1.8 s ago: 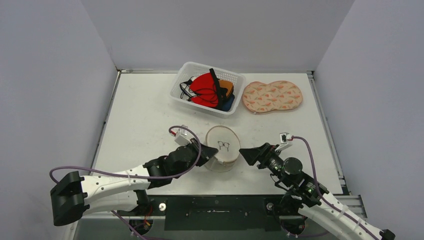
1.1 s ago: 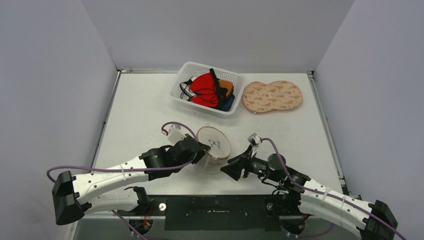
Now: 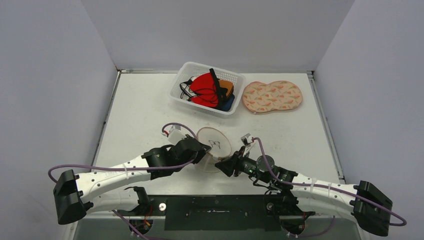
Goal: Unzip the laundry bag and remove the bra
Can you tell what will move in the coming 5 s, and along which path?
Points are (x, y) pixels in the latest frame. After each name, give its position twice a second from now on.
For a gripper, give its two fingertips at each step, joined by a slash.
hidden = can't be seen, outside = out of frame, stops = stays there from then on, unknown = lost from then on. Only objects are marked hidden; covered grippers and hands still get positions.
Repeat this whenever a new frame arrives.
round white mesh laundry bag: (213, 150) (213, 150) (213, 150) (226, 147) (244, 147) (241, 148) (240, 148) (238, 148) (231, 146) (227, 146) (224, 147)
robot's left gripper: (208, 148)/(209, 147) (208, 149)/(209, 148) (209, 150)/(210, 149) (218, 147)/(219, 147) (229, 146)/(237, 144) (214, 158)/(225, 155) (222, 158)/(227, 157) (225, 155)/(226, 154) (219, 150)/(220, 150) (212, 149)/(213, 149) (201, 156)/(211, 154)
robot's right gripper: (215, 164)/(220, 161) (217, 162)/(218, 161) (222, 161)/(223, 160) (230, 164)/(232, 164) (231, 168)/(233, 167) (225, 166)/(226, 165) (223, 165)/(225, 164) (225, 165)/(227, 164) (234, 165)/(236, 164) (224, 169)/(226, 168) (218, 170)/(219, 169)

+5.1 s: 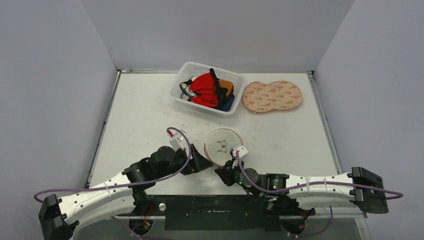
robot's left gripper: (202, 165)/(212, 163) (207, 161)/(213, 158) (211, 157)/(211, 157) (208, 153)/(209, 153) (209, 146)/(210, 146) (204, 157)/(213, 153) (208, 166)/(216, 161) (209, 159)/(211, 157) (209, 156)/(210, 156) (208, 154)/(209, 153) (211, 142)/(220, 139)
robot's right gripper: (215, 170)/(217, 169) (213, 170)/(215, 169) (215, 169)/(216, 168) (225, 166)/(227, 165) (226, 166)/(228, 165) (222, 168)/(224, 167) (213, 170)/(215, 169) (211, 171)/(213, 169) (217, 169)/(219, 167) (223, 168)/(225, 167) (219, 169)/(221, 168)

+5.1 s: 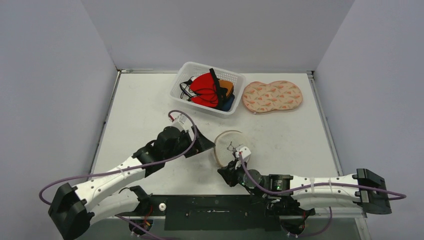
round white mesh laundry bag: (233, 149) (230, 149) (228, 149) (223, 150) (221, 150) stops
robot's left gripper: (203, 149)/(214, 144) (205, 162)/(216, 158) (213, 155)/(214, 154) (210, 150)/(211, 150) (207, 150)/(213, 147) (202, 163)/(212, 159) (206, 162)/(213, 159) (207, 156)/(208, 156) (206, 153)/(207, 152) (210, 151)/(211, 150) (199, 159)/(208, 155)

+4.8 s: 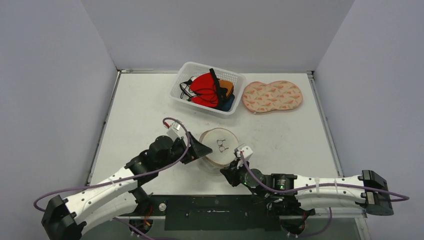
round white mesh laundry bag: (219, 151) (217, 150) (216, 150) (217, 151) (216, 153) (216, 154) (217, 154) (216, 154) (217, 154) (217, 148) (203, 143)
robot's left gripper: (202, 154)/(211, 150) (202, 168)/(211, 163) (204, 161)/(206, 160) (201, 155)/(202, 155) (201, 153)/(202, 153) (202, 153)/(203, 153) (204, 152)/(205, 151) (202, 156)/(203, 156) (205, 158)/(205, 157) (201, 160)/(205, 158) (172, 155)/(178, 149)
robot's right gripper: (221, 170)/(223, 169) (208, 170)/(210, 169) (208, 170)/(210, 169) (215, 168)/(217, 166) (222, 167)/(224, 166) (226, 165)/(227, 164) (219, 167)/(234, 161) (224, 164)/(235, 165) (220, 155)/(228, 161) (220, 156)/(221, 157) (212, 143)/(214, 142)

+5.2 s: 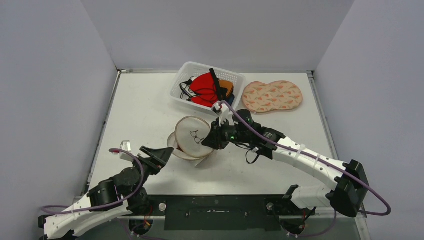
round white mesh laundry bag: (191, 141) (211, 156) (213, 156) (213, 155) (213, 155) (212, 155) (209, 156) (210, 158) (213, 156) stops
robot's left gripper: (165, 154)/(172, 148) (167, 159)/(177, 153) (179, 156)/(194, 154) (185, 153)/(193, 151) (194, 155)/(195, 155) (204, 162)/(204, 162) (192, 163)/(193, 163) (190, 166)/(191, 166) (193, 164)/(194, 164) stops
robot's right gripper: (203, 143)/(204, 141) (222, 158)/(224, 157) (223, 155)/(225, 154) (224, 155)/(227, 153) (227, 150)/(238, 144) (206, 158)/(217, 152) (204, 153)/(217, 149) (211, 167)/(224, 161) (199, 164)/(212, 156) (201, 163)/(214, 156) (205, 161)/(208, 160)

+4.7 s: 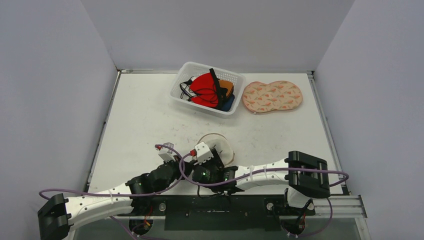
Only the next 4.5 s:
round white mesh laundry bag: (214, 155) (217, 154) (215, 158) (223, 160) (227, 161) (230, 162) (231, 164) (231, 163) stops
robot's left gripper: (194, 164)/(195, 164) (194, 163)/(194, 163) (192, 159)/(193, 159) (192, 159)/(192, 159) (198, 161)/(199, 161) (201, 164)/(202, 164) (202, 165)/(203, 165) (200, 167)/(201, 167) (201, 167)/(202, 167) (199, 168)/(204, 168)
robot's right gripper: (200, 164)/(212, 157) (206, 158)/(208, 157) (229, 139)/(231, 138) (253, 134)/(270, 134) (217, 157)/(225, 152) (217, 179)/(222, 174) (219, 177)/(231, 168) (213, 160)/(227, 155) (228, 169)/(241, 166) (219, 174)/(232, 168)

